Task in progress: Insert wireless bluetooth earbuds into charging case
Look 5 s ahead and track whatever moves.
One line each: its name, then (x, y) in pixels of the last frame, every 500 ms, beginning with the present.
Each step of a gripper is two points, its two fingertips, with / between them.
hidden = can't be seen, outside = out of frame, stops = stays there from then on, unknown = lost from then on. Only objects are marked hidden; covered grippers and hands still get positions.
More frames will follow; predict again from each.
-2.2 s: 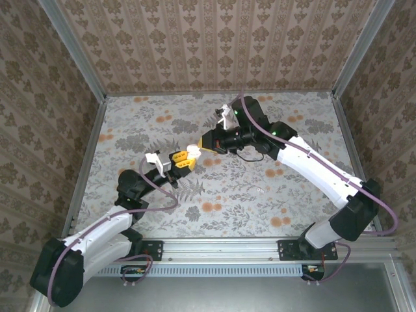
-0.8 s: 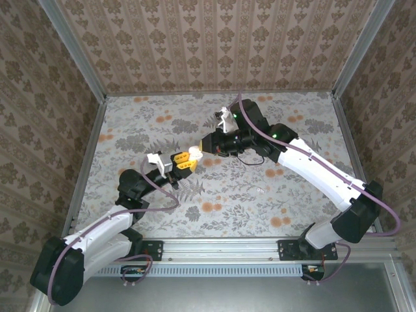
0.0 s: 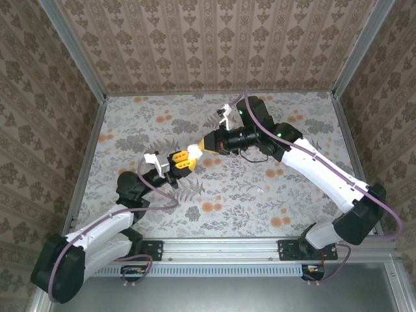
white charging case: (194, 153) (194, 152) (198, 153) (202, 149) (203, 150) (202, 148) stops
white earbud: (198, 149) (198, 148) (202, 150) (205, 146) (211, 147) (207, 151) (206, 150) (206, 144) (205, 142) (206, 144) (207, 145)
robot's left gripper: (194, 154)/(195, 158) (194, 154)/(195, 157) (197, 155)/(198, 158) (201, 151)/(203, 154) (202, 149)/(204, 152) stops
robot's right gripper: (199, 146)/(200, 146) (199, 145)/(200, 146) (202, 147)/(203, 147) (206, 142)/(206, 143) (212, 141)/(213, 142) (206, 154)/(207, 154) (208, 144)/(209, 144) (207, 138)/(208, 138) (206, 135)/(206, 135) (207, 139)/(208, 139) (207, 140)/(208, 140)

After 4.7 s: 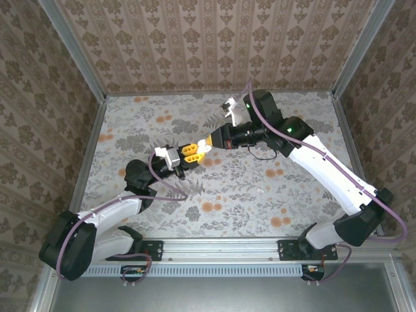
robot's right gripper: (207, 140)/(208, 140) (209, 139)/(209, 139) (216, 135)/(217, 135) (204, 142)/(205, 142) (205, 132)/(206, 132) (207, 134)/(207, 134) (213, 138)/(213, 138) (208, 142)/(209, 142) (204, 139)/(204, 140) (205, 136)/(206, 137) (207, 135)/(208, 135)

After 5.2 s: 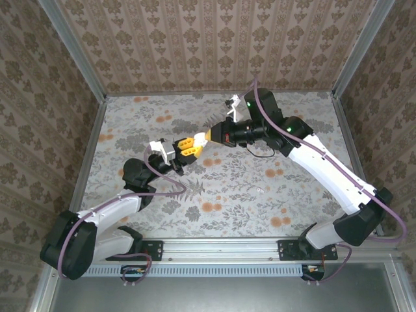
white charging case: (200, 140) (200, 141) (201, 141) (201, 142) (202, 143) (202, 143) (202, 143) (198, 146) (192, 150) (191, 154) (192, 157)
white earbud: (205, 140) (204, 139) (204, 138) (204, 138) (205, 139) (205, 141) (205, 143) hidden hidden hidden (226, 187)
robot's left gripper: (199, 142)/(201, 145) (199, 141)/(200, 144) (199, 142)/(201, 145) (200, 143)/(202, 146) (201, 144)/(202, 147) (201, 144)/(202, 146) (200, 144)/(201, 147) (201, 146)/(203, 149) (191, 149)/(193, 151) (189, 154)/(191, 157) (191, 157)/(193, 159)
robot's right gripper: (207, 135)/(208, 135) (206, 133)/(207, 134) (206, 132)/(206, 133) (206, 132)/(206, 132) (206, 135)/(207, 135) (206, 137)/(207, 137) (206, 137)/(206, 137) (208, 137)/(209, 137) (240, 143)/(241, 143) (235, 185)/(241, 185) (245, 180)/(253, 178)

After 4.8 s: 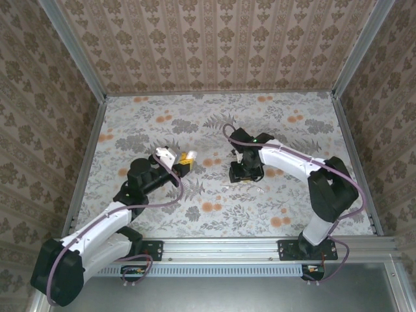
white charging case: (191, 157) (192, 158) (192, 157) (192, 157) (193, 157) (201, 147) (206, 142) (209, 139) stops
white earbud: (261, 190) (261, 190) (261, 190) (261, 190) (263, 188) hidden hidden (211, 138) stops
robot's left gripper: (190, 156)/(192, 158) (191, 158)/(193, 160) (191, 158)/(193, 159) (191, 157)/(193, 159) (191, 157)/(193, 159) (200, 149)/(201, 151) (209, 141)/(210, 143) (209, 141)/(211, 144) (211, 143)/(212, 145) (210, 140)/(211, 143) (209, 139)/(210, 142)
robot's right gripper: (233, 179)/(242, 178) (250, 185)/(257, 181) (253, 188)/(259, 184) (256, 190)/(261, 186) (258, 188)/(260, 187) (250, 158)/(252, 158) (225, 145)/(225, 145) (213, 134)/(214, 134) (212, 131)/(213, 131) (213, 133)/(213, 133) (209, 136)/(212, 136)

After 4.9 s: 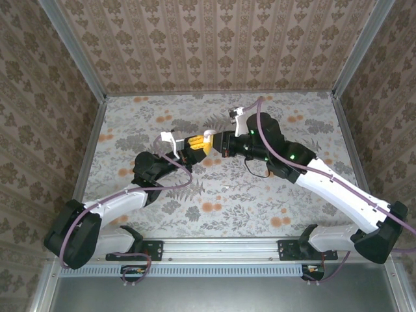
white charging case: (209, 138) (208, 137) (209, 138) (209, 139) (210, 140) (211, 142) (211, 144) (210, 144) (212, 145) stops
robot's left gripper: (209, 139)/(210, 142) (209, 139)/(210, 141) (209, 140)/(210, 142) (210, 140)/(211, 142) (210, 140)/(211, 143) (211, 144)/(212, 147) (211, 146)/(212, 149) stops
robot's right gripper: (210, 136)/(212, 136) (208, 137)/(213, 137) (209, 135)/(214, 135) (209, 136)/(216, 136) (214, 139)/(216, 139) (215, 139)/(221, 139) (214, 141)/(218, 141) (211, 143)/(216, 142) (215, 143)/(216, 143) (220, 142)/(220, 141) (223, 140)/(224, 139)

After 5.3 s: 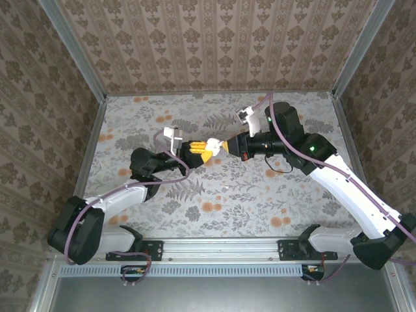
white charging case: (213, 147) (212, 146) (211, 146) (211, 146) (211, 146) (203, 150) (193, 155) (189, 158) stops
white earbud: (220, 144) (220, 142) (218, 143) (216, 146) (215, 145) (206, 149) (195, 154) (191, 156) stops
robot's left gripper: (212, 148)/(212, 150) (211, 147)/(211, 150) (211, 147)/(211, 150) (210, 147)/(211, 150) (210, 147)/(210, 149) (200, 153)/(201, 156) (188, 158)/(190, 160) stops
robot's right gripper: (223, 142)/(224, 142) (223, 141)/(223, 141) (221, 141)/(221, 141) (217, 145)/(218, 144) (220, 143)/(226, 141) (232, 147)/(239, 147) (221, 175)/(223, 174) (217, 189)/(218, 189) (223, 187)/(223, 187) (236, 175)/(236, 175) (238, 160)/(239, 160)

